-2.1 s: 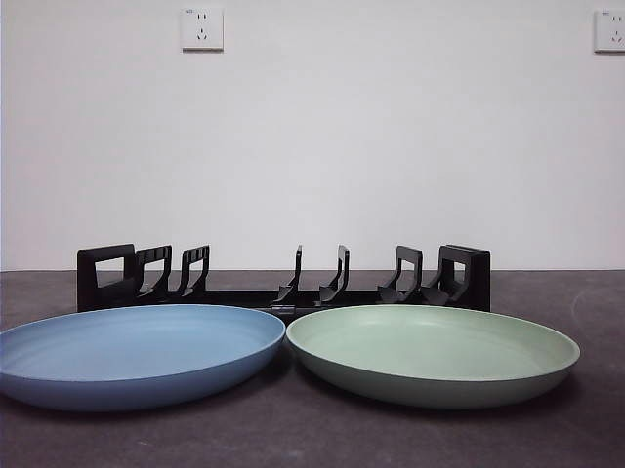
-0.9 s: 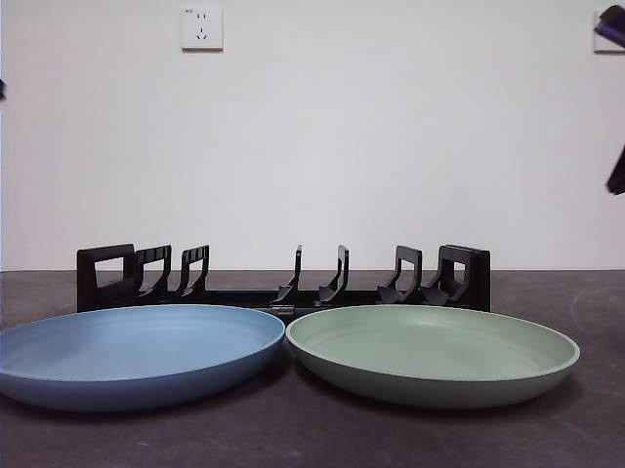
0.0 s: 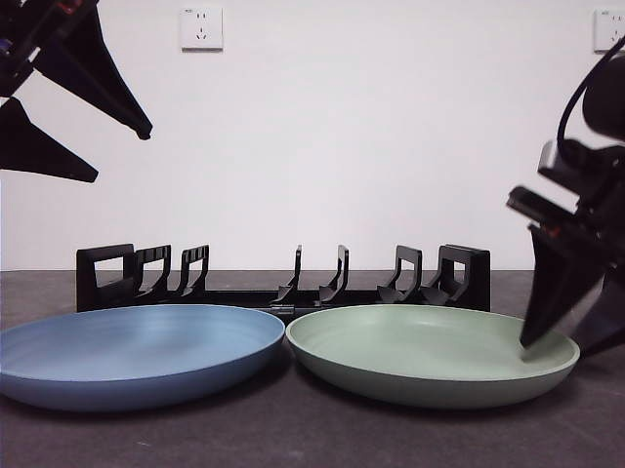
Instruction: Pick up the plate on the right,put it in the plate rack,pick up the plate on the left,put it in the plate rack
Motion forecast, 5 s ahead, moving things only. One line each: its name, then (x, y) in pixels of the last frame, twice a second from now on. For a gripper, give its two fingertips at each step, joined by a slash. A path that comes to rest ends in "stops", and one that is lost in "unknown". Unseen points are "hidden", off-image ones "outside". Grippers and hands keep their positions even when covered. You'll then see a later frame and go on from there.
green plate: (433, 355) (433, 349) (441, 272) (435, 249) (421, 236) (418, 230) (427, 199) (368, 122) (205, 71) (176, 168) (171, 218)
left gripper: (147, 136)/(96, 178) (152, 131)/(103, 173) (234, 41)/(208, 85) (320, 98)/(301, 119) (350, 215)/(344, 262) (378, 230)/(381, 290) (448, 199)/(436, 215) (504, 125)/(488, 143) outside (188, 88)/(186, 95) (191, 129)/(184, 141)
right gripper: (524, 345)/(576, 357) (532, 338)/(555, 341) (539, 258)/(561, 260) (535, 236)/(555, 236) (523, 220)/(543, 222) (519, 214)/(539, 218) (519, 177)/(548, 184) (525, 107)/(568, 123) (542, 90)/(583, 111) (545, 93)/(586, 114) (538, 88)/(578, 110)

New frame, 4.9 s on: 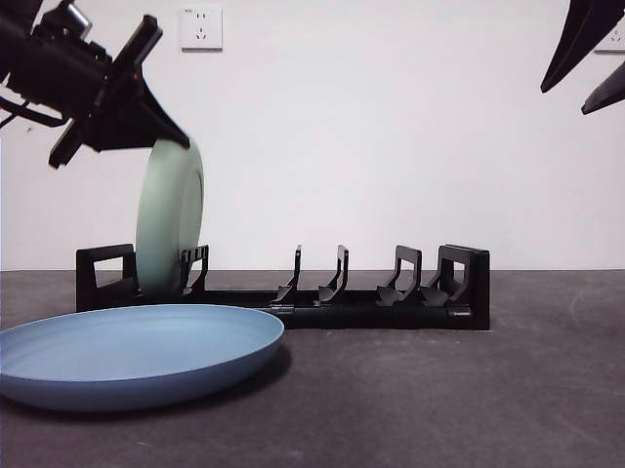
blue plate: (136, 357) (136, 357) (136, 357) (136, 357) (135, 346) (217, 253) (304, 193) (330, 192) (333, 193) (404, 142) (384, 38)
left gripper: (188, 141)/(186, 148) (202, 82)/(176, 114) outside outside outside outside (311, 162)/(296, 215) (346, 183)/(330, 212) (365, 194)/(349, 210) (475, 113)/(459, 132) outside
right gripper: (543, 91)/(584, 112) (518, 76)/(554, 104) (387, 140)/(424, 168) (285, 273)/(318, 293) (271, 340)/(292, 347) (344, 263)/(360, 265) (422, 194)/(440, 198) (446, 188)/(464, 192) (449, 189)/(467, 192) (466, 70)/(504, 95) outside

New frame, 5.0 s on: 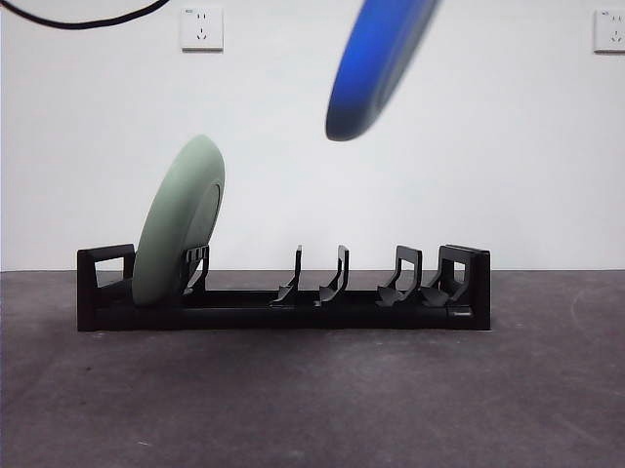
blue plate: (387, 37) (337, 71) (327, 156) (326, 215) (336, 224) stops
left gripper: outside outside (343, 65)/(337, 72) (349, 131)/(342, 137) (371, 30)/(346, 74) outside outside outside outside outside outside

